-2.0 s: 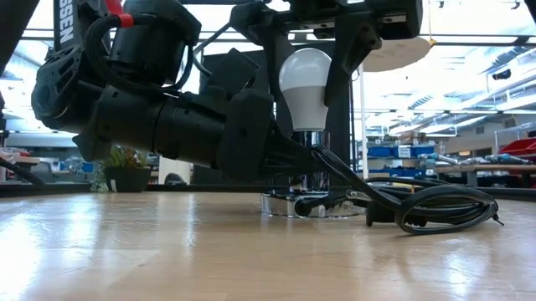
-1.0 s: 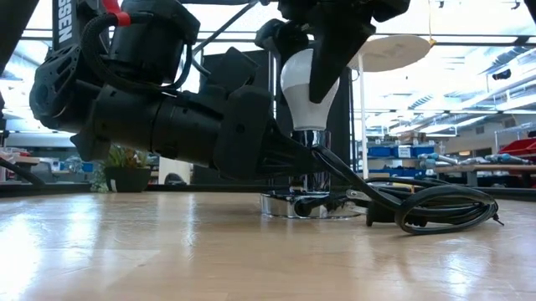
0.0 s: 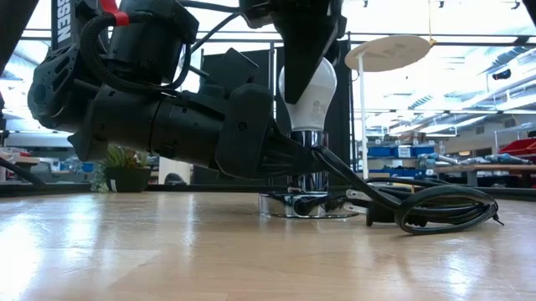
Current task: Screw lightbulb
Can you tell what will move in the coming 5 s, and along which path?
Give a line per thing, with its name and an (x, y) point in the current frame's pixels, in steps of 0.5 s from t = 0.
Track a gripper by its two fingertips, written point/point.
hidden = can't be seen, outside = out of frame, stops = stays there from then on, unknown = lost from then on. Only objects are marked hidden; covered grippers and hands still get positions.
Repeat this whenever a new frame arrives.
robot's right gripper: (293, 100)/(300, 110) (284, 105)/(306, 116) (274, 109)/(305, 121) (276, 109)/(307, 123) (305, 112)/(287, 118) (331, 115)/(272, 112) (330, 117)/(266, 109) (329, 117)/(265, 109) (324, 114)/(273, 110) (321, 113)/(276, 111) (292, 100)/(266, 108)

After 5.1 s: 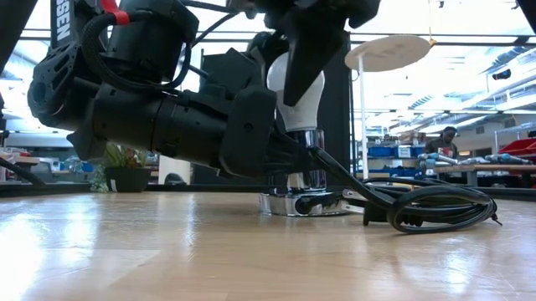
robot's right gripper: (289, 99)/(268, 109) (279, 103)/(286, 115) (274, 102)/(290, 116) (280, 102)/(288, 117) (298, 102)/(280, 116) (323, 109)/(265, 109) (325, 114)/(268, 107) (318, 110)/(274, 109) (299, 105)/(285, 114) (281, 105)/(301, 118) (282, 105)/(304, 120)

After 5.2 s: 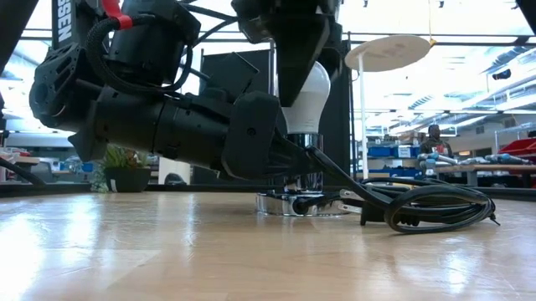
robot's right gripper: (287, 104)/(301, 120) (318, 109)/(277, 117) (328, 117)/(263, 111) (321, 117)/(273, 111) (325, 112)/(280, 110) (304, 105)/(296, 115) (285, 106)/(308, 118) (302, 103)/(293, 118) (335, 116)/(270, 112) (326, 119)/(271, 113) (325, 116)/(278, 113)

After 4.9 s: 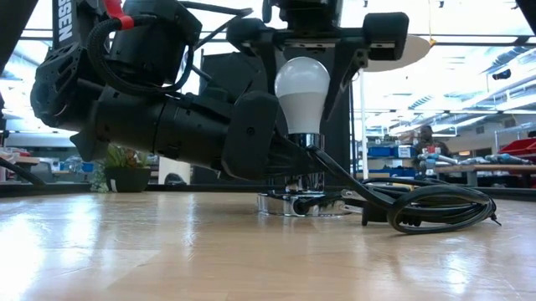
robot's right gripper: (325, 117)/(277, 112) (320, 112)/(288, 114) (295, 107)/(313, 118) (293, 107)/(312, 119) (325, 112)/(282, 114) (334, 117)/(268, 109) (321, 114)/(268, 107) (322, 111)/(280, 110) (288, 101)/(287, 113) (275, 104)/(302, 118) (279, 105)/(309, 119)

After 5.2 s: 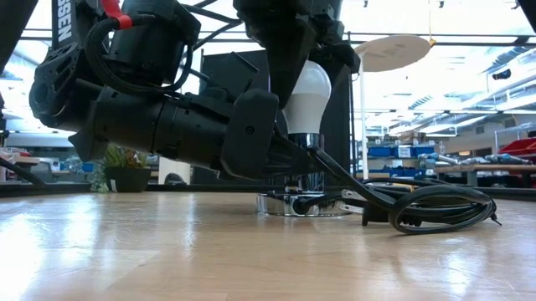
robot's right gripper: (280, 106)/(308, 119) (284, 105)/(314, 121) (306, 103)/(297, 122) (329, 109)/(278, 117) (326, 112)/(268, 110) (316, 111)/(272, 109) (283, 103)/(276, 112) (265, 101)/(285, 116) (284, 100)/(276, 116) (327, 111)/(271, 111) (329, 118)/(270, 111)

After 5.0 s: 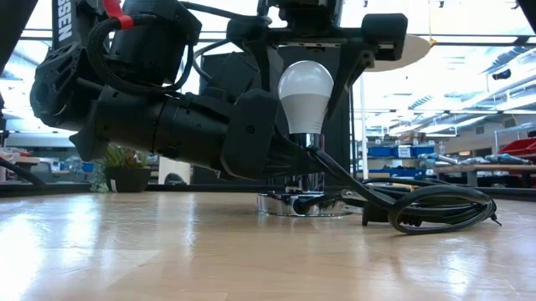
robot's right gripper: (329, 118)/(270, 111) (328, 116)/(276, 111) (319, 114)/(281, 114) (292, 109)/(300, 119) (291, 106)/(305, 121) (320, 109)/(285, 119) (329, 118)/(271, 114) (327, 131)/(267, 123) (324, 130)/(276, 125) (319, 129)/(282, 127) (300, 123)/(297, 130)

